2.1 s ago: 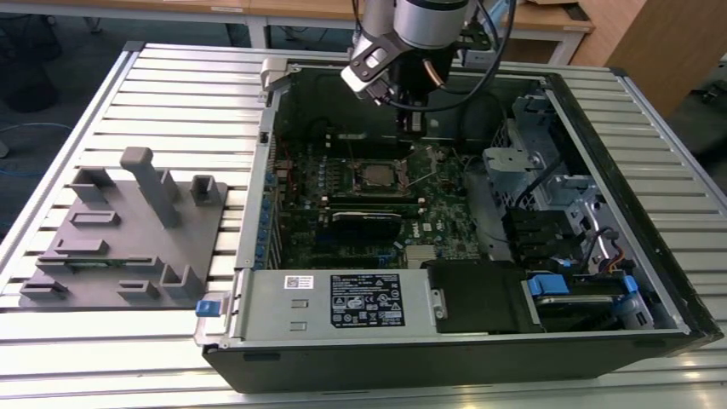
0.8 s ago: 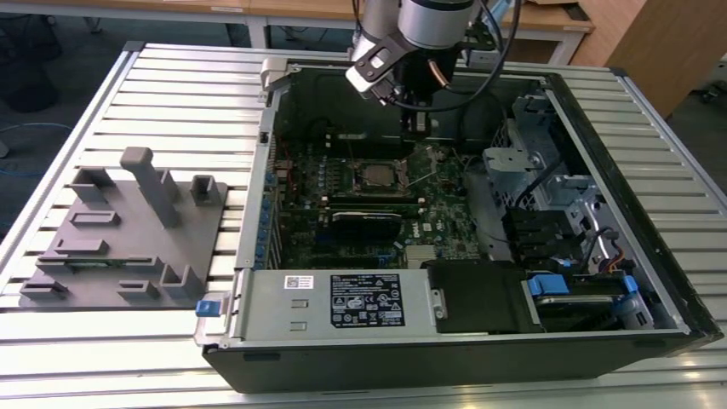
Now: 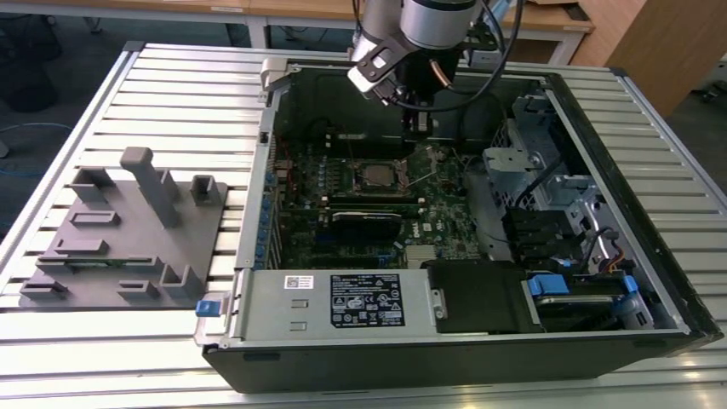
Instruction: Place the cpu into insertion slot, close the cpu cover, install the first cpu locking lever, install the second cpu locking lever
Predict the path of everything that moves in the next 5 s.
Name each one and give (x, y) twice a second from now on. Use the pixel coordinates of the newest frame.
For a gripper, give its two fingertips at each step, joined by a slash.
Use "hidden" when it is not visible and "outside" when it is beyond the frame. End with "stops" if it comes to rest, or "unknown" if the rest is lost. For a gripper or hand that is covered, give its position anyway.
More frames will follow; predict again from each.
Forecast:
gripper: (408, 156)/(408, 155) (410, 156)/(410, 156) (412, 156)/(412, 156) (413, 156)/(413, 156) (414, 156)/(414, 156) (415, 156)/(415, 156) (417, 156)/(417, 156) (419, 156)/(419, 156) stops

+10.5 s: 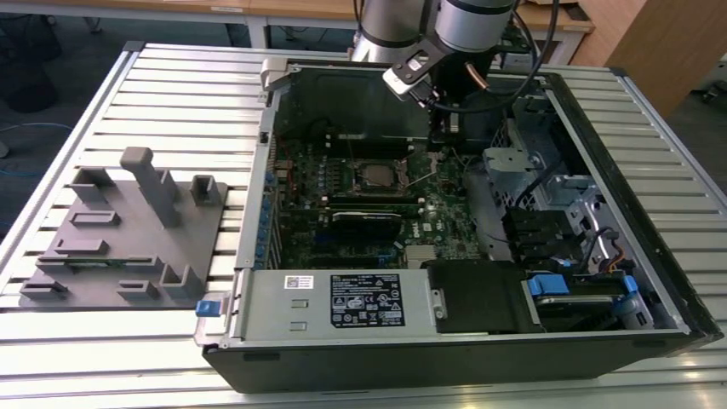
gripper: (432, 156)/(432, 156) (433, 156)/(433, 156) (433, 156)/(433, 156) (436, 156)/(436, 156) (438, 156)/(438, 156) (442, 156)/(442, 156) (445, 156)/(445, 156) (447, 157)/(447, 157) (447, 160)/(447, 160) stops

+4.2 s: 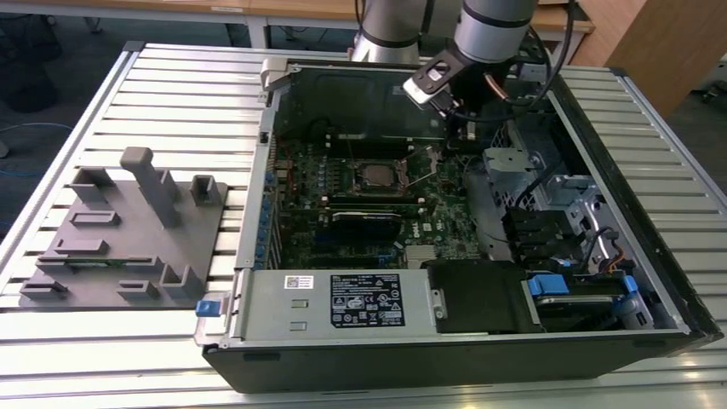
metal CPU socket cover: (419, 166) (419, 166) (419, 166) (419, 165) (417, 164) (416, 163) (411, 162) (406, 161) (400, 160) stops
gripper: (446, 161)/(446, 161) (446, 163)/(446, 163) (445, 164)/(445, 164) (444, 165)/(444, 165) (441, 166)/(441, 165) (435, 166)/(435, 166) (428, 166)/(428, 166) (419, 166)/(419, 166) (411, 166)/(411, 166) (403, 166)/(403, 166) (402, 166)/(402, 166)

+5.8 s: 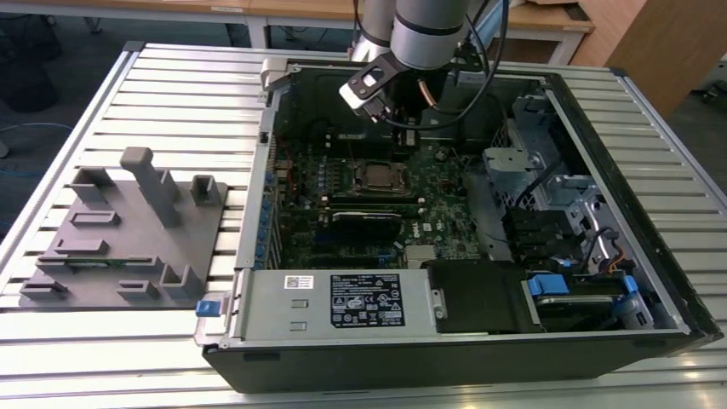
metal CPU socket cover: (393, 161) (391, 162) (390, 163) (388, 164) (385, 166) (383, 168) (381, 170) stops
gripper: (397, 166)/(397, 166) (397, 166)/(397, 166) (394, 167)/(394, 167) (386, 168)/(386, 167) (384, 168)/(384, 168) (380, 169)/(380, 169) (377, 170)/(377, 170) stops

